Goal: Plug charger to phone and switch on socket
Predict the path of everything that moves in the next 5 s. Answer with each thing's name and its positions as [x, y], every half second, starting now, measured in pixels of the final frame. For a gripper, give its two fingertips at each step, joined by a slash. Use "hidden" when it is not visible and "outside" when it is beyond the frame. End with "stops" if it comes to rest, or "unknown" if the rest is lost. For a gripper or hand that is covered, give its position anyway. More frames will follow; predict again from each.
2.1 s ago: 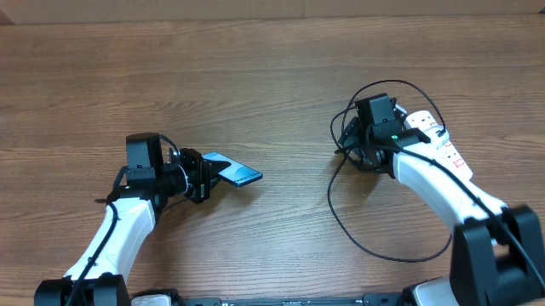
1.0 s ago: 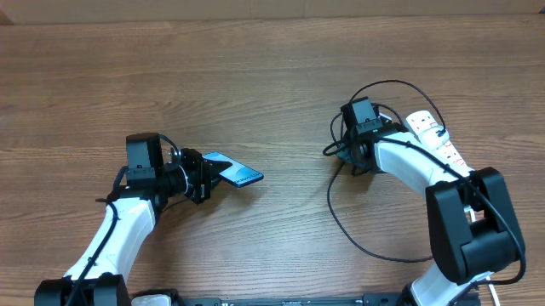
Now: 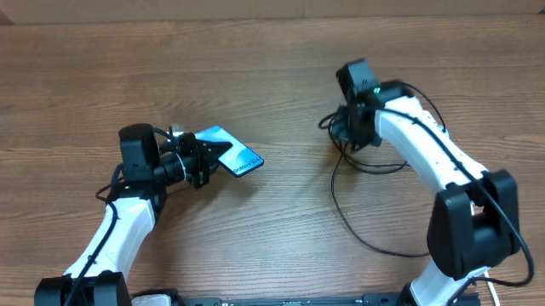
blue-screen smartphone: [228, 150] [220, 130] [224, 113] [232, 111] [242, 112] [244, 112] [244, 112] [244, 111] [244, 110] stops
black charger cable: [383, 162] [379, 166] [362, 166] [358, 167] stops
robot's left gripper: [229, 146]/[229, 146] [224, 124]/[223, 124] [226, 105]/[226, 104] [245, 108]/[245, 108] [247, 108]/[247, 107] [249, 108]/[249, 107] [249, 107]/[249, 106] [249, 107]/[249, 107] [249, 106]/[249, 105] stops
robot's right gripper: [351, 135]/[351, 135] [316, 165]/[316, 165] [269, 182]/[269, 182] [262, 177]/[262, 177] [262, 175]/[262, 175] stops

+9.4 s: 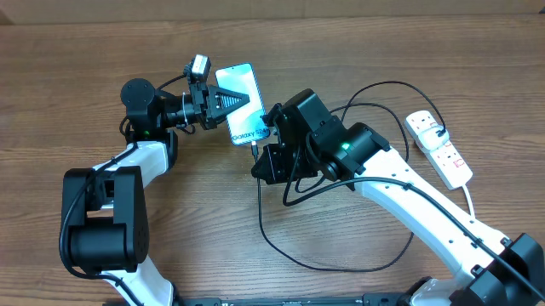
blue-screen smartphone: [242, 104] [242, 104] [242, 104] [242, 104] [244, 103] [246, 102] [255, 110] [255, 107] [253, 104] [261, 101] [282, 116]
robot's left gripper: [248, 99]/[248, 99] [248, 99]/[248, 99] [248, 99]/[248, 99] [248, 99]/[248, 98] [251, 102]/[251, 101] [251, 97]/[251, 96] [262, 109]/[262, 109] [261, 101]/[261, 100] [260, 102]/[260, 102] [265, 99]/[265, 98] [289, 109]/[290, 109]
robot's right gripper: [257, 172]/[257, 172] [257, 172]/[257, 172] [254, 170]/[254, 170] [253, 166]/[253, 166] [256, 160]/[256, 160] [251, 156]/[256, 154] [262, 164]/[290, 153] [256, 176]/[285, 168] [261, 156]/[261, 156] [261, 150]/[263, 150] [253, 168]/[297, 150]

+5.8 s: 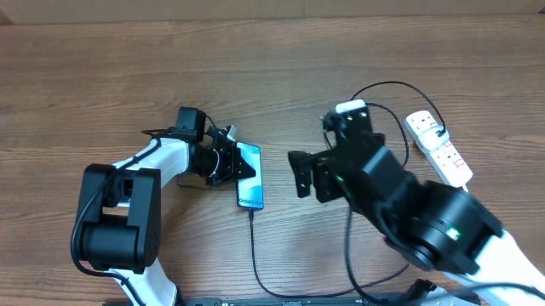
robot's left gripper: [253, 174]/[253, 174] [243, 174]/[256, 170] [238, 169]/[265, 163] [238, 169]/[265, 162] [229, 165]/[259, 159] [198, 166]/[235, 161] [157, 140]/[206, 137] [108, 205]/[167, 199] [109, 218]/[166, 212] [100, 176]/[160, 170] [62, 250]/[126, 244]
robot's right gripper: [294, 156]/[346, 142] [280, 156]/[329, 143] [275, 150]/[324, 140] [272, 152]/[321, 142] [271, 151]/[320, 141] [271, 151]/[320, 141] [276, 144]/[325, 138] [300, 125]/[349, 128] [302, 128]/[351, 130] [311, 136]/[361, 138] [311, 133]/[361, 136]

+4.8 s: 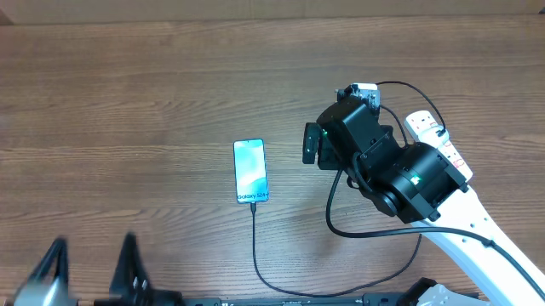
robot's left gripper: [69, 232]/[134, 227] [90, 194]/[145, 188] [137, 173]/[181, 168] [149, 183]/[189, 176] stops
robot's right gripper: [311, 134]/[361, 136] [319, 138]/[370, 141] [376, 129]/[426, 147] [451, 128]/[491, 165] [480, 147]/[493, 160] [498, 157]/[498, 157] [479, 158]/[479, 158] [464, 160]/[464, 160] [451, 151]/[451, 151] [451, 141]/[451, 141] [449, 143]/[449, 143]

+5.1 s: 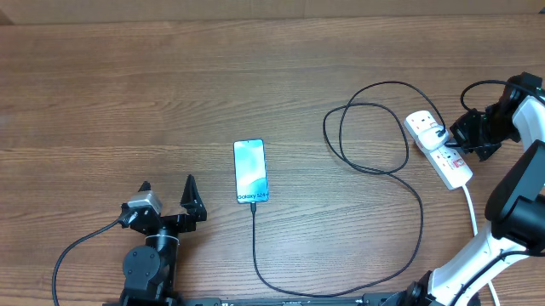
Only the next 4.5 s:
robot's right gripper: [449, 144]/[449, 144] [446, 146]/[446, 146] [452, 153]/[452, 153] [543, 77]/[543, 77] outside outside outside outside outside outside

